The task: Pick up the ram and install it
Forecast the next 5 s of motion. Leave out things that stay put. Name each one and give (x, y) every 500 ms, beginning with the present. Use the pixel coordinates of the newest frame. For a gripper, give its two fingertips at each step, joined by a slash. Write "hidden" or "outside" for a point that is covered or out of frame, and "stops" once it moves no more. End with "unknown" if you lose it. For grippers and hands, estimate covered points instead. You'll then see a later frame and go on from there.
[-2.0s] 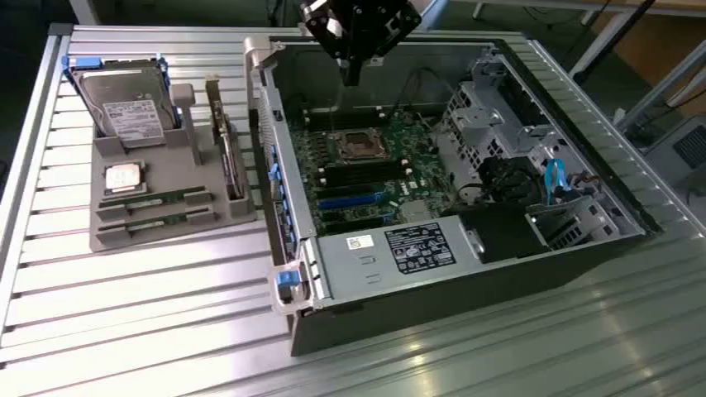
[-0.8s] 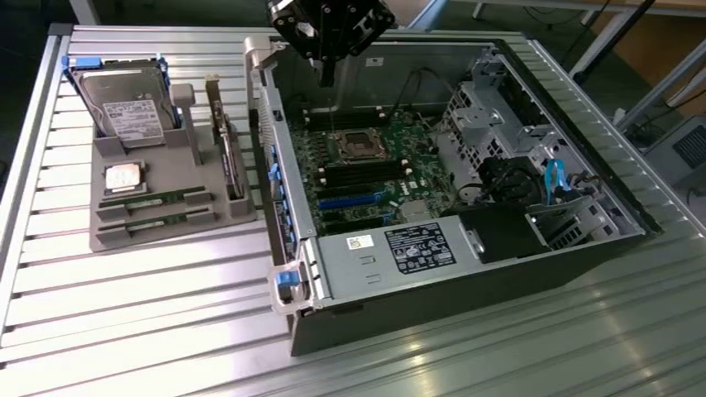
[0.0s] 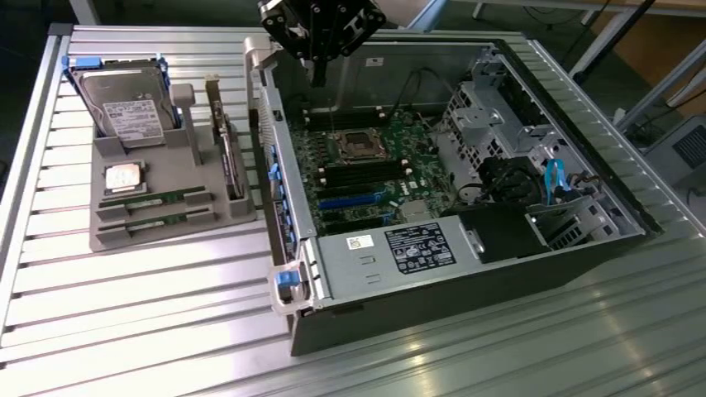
black robot gripper: (314, 87)/(322, 87) (306, 87)/(314, 87) (298, 88)/(306, 88) (290, 88)/(298, 88) (282, 88)/(290, 88) (270, 88)/(278, 88) (259, 89)/(266, 89) (246, 90)/(253, 90) (231, 90)/(239, 90) (213, 92)/(221, 90) (193, 92)/(201, 91)

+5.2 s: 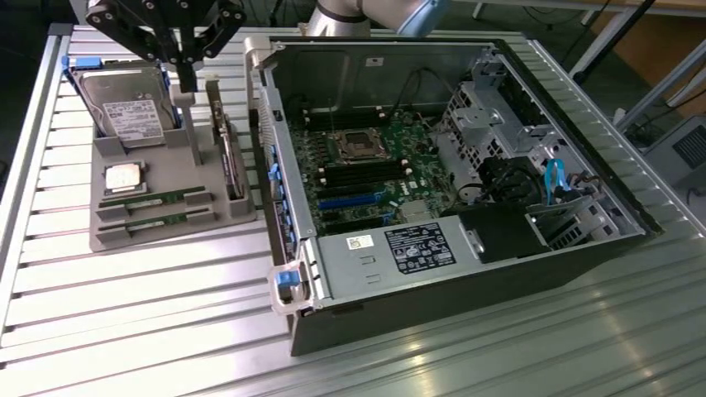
black robot gripper: (185, 93)/(193, 92) (169, 93)/(177, 92) (153, 94)/(161, 93) (137, 95)/(146, 94) (128, 96)/(137, 94) (122, 99)/(131, 97) (122, 105)/(131, 104) (122, 110)/(131, 109) stops

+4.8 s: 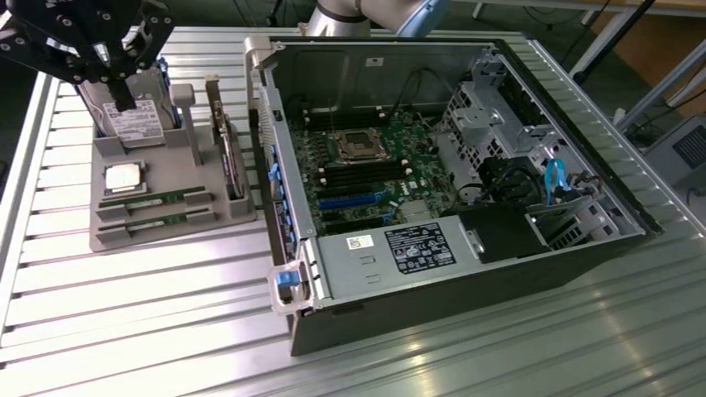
black robot gripper: (122, 111)/(131, 109) (123, 111)/(131, 108) (124, 111)/(131, 108) (124, 111)/(130, 108) (123, 111)/(129, 108) (122, 111)/(127, 108) (121, 111)/(126, 107) (120, 111)/(124, 107) (118, 112)/(122, 107) (116, 112)/(118, 107) (113, 121)/(115, 116)

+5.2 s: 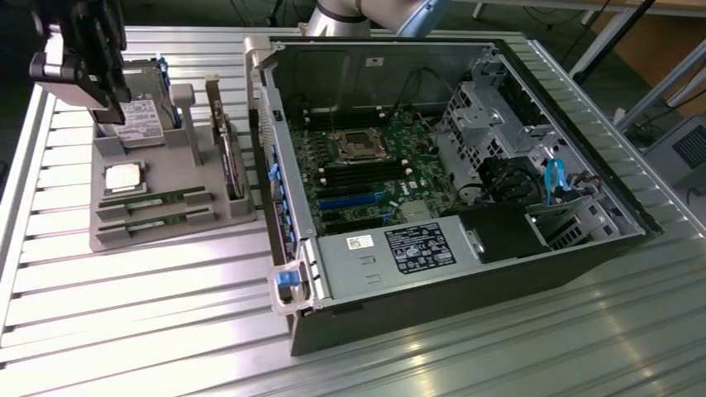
black robot gripper: (113, 125)/(114, 119) (119, 143)/(120, 138) (126, 159)/(126, 154) (131, 171)/(131, 166) (135, 182)/(135, 176) (136, 184)/(136, 179) (138, 186)/(136, 181) (140, 188)/(138, 183) stops

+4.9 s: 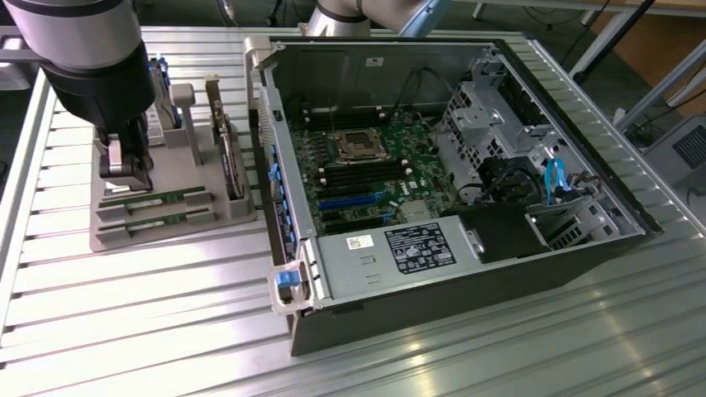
black robot gripper: (141, 191)/(139, 185) (142, 192)/(140, 187) (143, 194)/(141, 189) (146, 198)/(144, 192) (153, 204)/(151, 196) (156, 206)/(154, 198) (158, 208)/(155, 201) (159, 212)/(156, 205) (159, 217)/(157, 210) (159, 222)/(157, 213) (160, 225)/(157, 216)

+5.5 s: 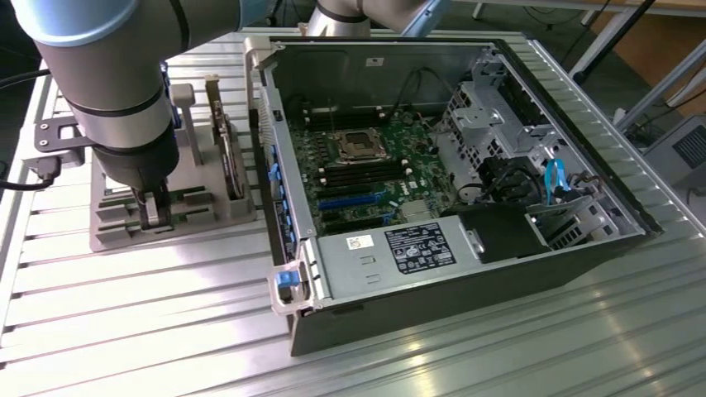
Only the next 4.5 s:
green RAM stick: (156, 224) (156, 224) (155, 222) (154, 216) (153, 212) (152, 211) (150, 208) (147, 205) (145, 202) (142, 198)
black robot gripper: (160, 229)/(158, 219) (159, 226)/(158, 222) (158, 224)/(157, 220) (156, 218)/(155, 213) (155, 214)/(154, 210) (154, 213)/(153, 209) (152, 210)/(151, 206) (151, 205)/(150, 202) (149, 202)/(148, 198) (148, 198)/(147, 195)

